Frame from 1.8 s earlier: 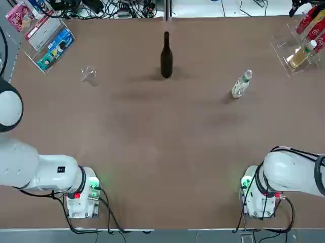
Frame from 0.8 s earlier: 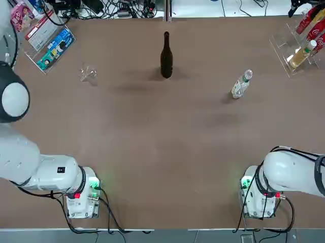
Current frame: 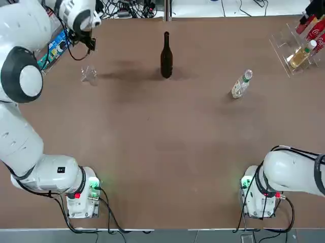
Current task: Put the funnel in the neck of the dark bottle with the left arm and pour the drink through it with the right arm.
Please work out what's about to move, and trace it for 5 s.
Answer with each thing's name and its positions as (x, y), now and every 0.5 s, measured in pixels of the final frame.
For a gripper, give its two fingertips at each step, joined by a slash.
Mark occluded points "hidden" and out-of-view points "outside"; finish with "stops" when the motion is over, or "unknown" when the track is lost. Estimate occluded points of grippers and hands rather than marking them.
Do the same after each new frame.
clear funnel: (89, 75) (89, 75) (89, 75) (89, 74) (90, 68) (98, 36) (118, 17) (137, 8) (152, 8) (164, 10) (165, 15)
left gripper: (93, 50)/(75, 44) (95, 71)/(81, 64) (93, 72)/(84, 69) (91, 70)/(85, 68) (90, 63)/(84, 61) (95, 32)/(89, 30) (113, 14)/(109, 11) (132, 6)/(128, 2) (146, 8)/(143, 4) (158, 10)/(156, 6) (158, 17)/(157, 12)
right gripper: (301, 23)/(304, 14) (299, 38)/(304, 30) (285, 53)/(283, 42) (273, 67)/(268, 53) (263, 81)/(257, 65) (258, 88)/(253, 71) (252, 91)/(249, 73) (247, 92)/(244, 75) (243, 92)/(239, 77) (239, 91)/(236, 79) (238, 90)/(236, 80)

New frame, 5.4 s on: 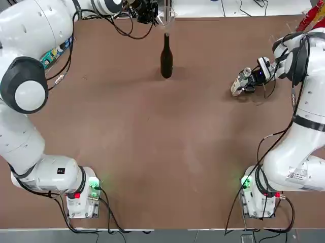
clear plastic drink bottle: (241, 83) (242, 82) (243, 82) (246, 79) (252, 74) (261, 58) (267, 42) (269, 29) (265, 13) (262, 7) (260, 4)
left gripper: (158, 23)/(157, 17) (158, 24)/(158, 16) (159, 25)/(159, 16) (157, 23)/(157, 12) (151, 16)/(152, 5) (141, 19)/(145, 6) (134, 27)/(141, 16) (145, 30)/(143, 21) (147, 29)/(145, 22) (152, 42)/(151, 28) (158, 51)/(160, 33)
right gripper: (238, 90)/(236, 80) (239, 89)/(237, 79) (240, 89)/(238, 79) (243, 86)/(241, 76) (249, 81)/(247, 71) (257, 66)/(256, 57) (264, 51)/(263, 42) (266, 38)/(264, 29) (261, 19)/(259, 11) (257, 12)/(257, 5) (254, 6)/(255, 1)

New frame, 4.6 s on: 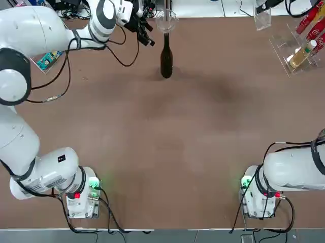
clear plastic drink bottle: (262, 6) (259, 3) (258, 3) (255, 3) (245, 6) (236, 8) (227, 11) (217, 17) (212, 21) (207, 25) (201, 30)
left gripper: (153, 45)/(152, 29) (159, 52)/(162, 34) (160, 48)/(161, 31) (160, 44)/(161, 29) (162, 44)/(163, 31) (163, 43)/(164, 33) (165, 43)/(166, 34) (165, 40)/(166, 33) (165, 38)/(166, 33) stops
right gripper: (257, 11)/(256, 4) (253, 5)/(255, 0) (251, 3)/(255, 0) (248, 3)/(254, 0) (238, 7)/(246, 3) (229, 11)/(238, 5) (220, 15)/(229, 8) (211, 22)/(221, 15) (205, 27)/(216, 20) (201, 32)/(212, 25) (196, 38)/(207, 30)

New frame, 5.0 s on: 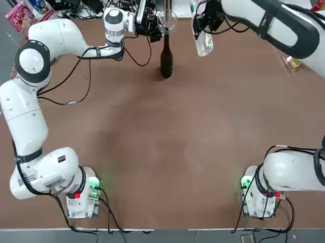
clear plastic drink bottle: (201, 30) (189, 35) (181, 38) (176, 41) (174, 42) (171, 43) (171, 41) (170, 41) (178, 34) (188, 25) (204, 14)
right gripper: (196, 38)/(207, 30) (184, 41)/(196, 36) (175, 44)/(188, 40) (170, 45)/(183, 42) (167, 45)/(181, 43) (165, 45)/(179, 44) (165, 43)/(178, 42) (164, 43)/(178, 42) (171, 35)/(185, 33) (181, 26)/(194, 22) (197, 15)/(209, 10)

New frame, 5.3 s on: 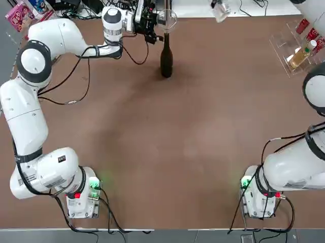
clear plastic drink bottle: (219, 5) (239, 10) (244, 23) (246, 39) (244, 56) (238, 73) (236, 81) (237, 83) stops
left gripper: (163, 39)/(165, 23) (141, 42)/(146, 25) (120, 33)/(126, 18) (101, 21)/(105, 8) (83, 13)/(87, 2) (72, 11)/(73, 2) (74, 10)/(61, 6) (72, 8)/(55, 7) (72, 8)/(55, 6) stops
right gripper: (212, 7)/(223, 2) (235, 15)/(239, 7) (241, 30)/(242, 21) (242, 47)/(242, 38) (241, 64)/(240, 55) (236, 80)/(235, 70) (234, 88)/(233, 77) (234, 89)/(234, 79) (236, 90)/(235, 79) (240, 92)/(239, 76) (246, 91)/(243, 73)

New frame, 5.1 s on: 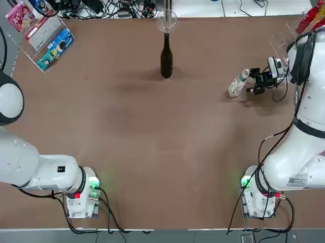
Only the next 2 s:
right gripper: (247, 90)/(244, 73) (261, 78)/(258, 66) (278, 58)/(275, 49) (283, 36)/(286, 29) (283, 15)/(286, 5)

